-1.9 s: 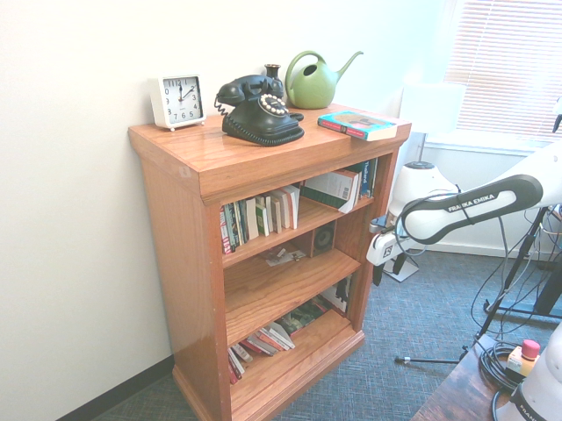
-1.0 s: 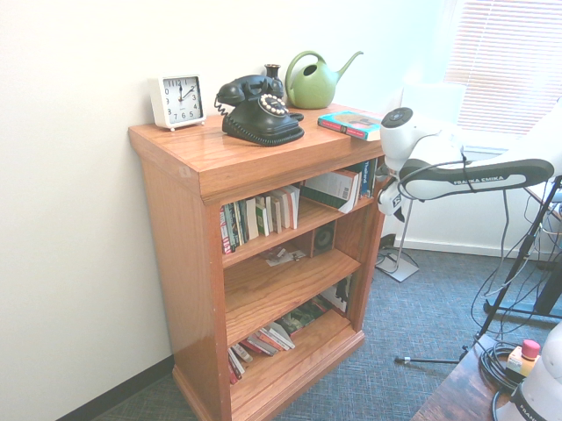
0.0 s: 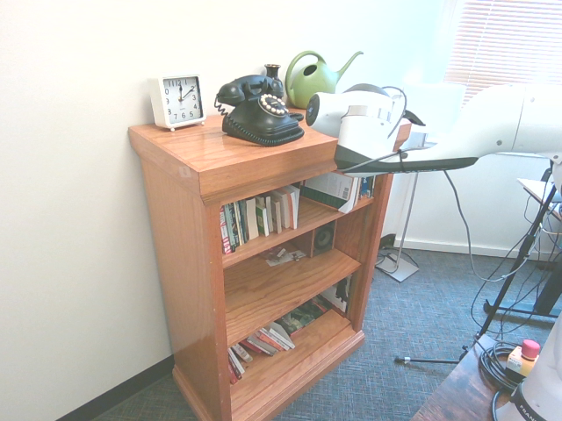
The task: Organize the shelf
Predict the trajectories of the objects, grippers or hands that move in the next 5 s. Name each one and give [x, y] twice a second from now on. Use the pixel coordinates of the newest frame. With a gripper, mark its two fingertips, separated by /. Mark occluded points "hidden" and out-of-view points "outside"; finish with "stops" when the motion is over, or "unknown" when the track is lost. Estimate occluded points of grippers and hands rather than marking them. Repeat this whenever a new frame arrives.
robot gripper: [420, 159]/[425, 125] [400, 153]/[407, 119] [395, 154]/[399, 121] [392, 149]/[395, 117] [390, 145]/[394, 112] [390, 144]/[395, 111] [391, 143]/[397, 111] [389, 140]/[394, 114] [388, 137]/[391, 118] [390, 136]/[394, 121] [394, 136]/[398, 124]

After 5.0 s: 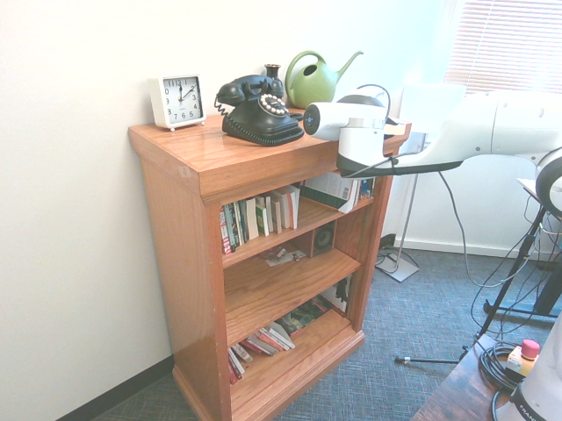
turquoise and red book: [367, 123] [386, 110] [393, 118] [400, 159] [380, 178] [364, 196] [363, 206] [343, 210] [328, 205] [317, 205] [310, 202]
robot gripper: [394, 136]/[398, 124] [406, 121]/[413, 111] [401, 124]/[412, 118] [408, 167]/[418, 160] [389, 189]/[399, 182] [374, 208]/[383, 201] [373, 218]/[382, 211] [352, 223]/[361, 216] [335, 218]/[344, 210] [322, 215]/[331, 209] [315, 211]/[324, 205]

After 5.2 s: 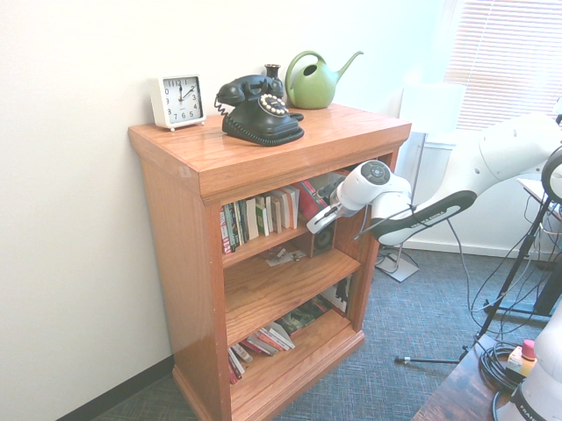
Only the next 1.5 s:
turquoise and red book: [308, 201] [301, 199] [296, 199] [293, 199]
robot gripper: [313, 209]/[322, 203] [305, 206]/[313, 200] [299, 207]/[307, 201] [292, 210]/[310, 196]

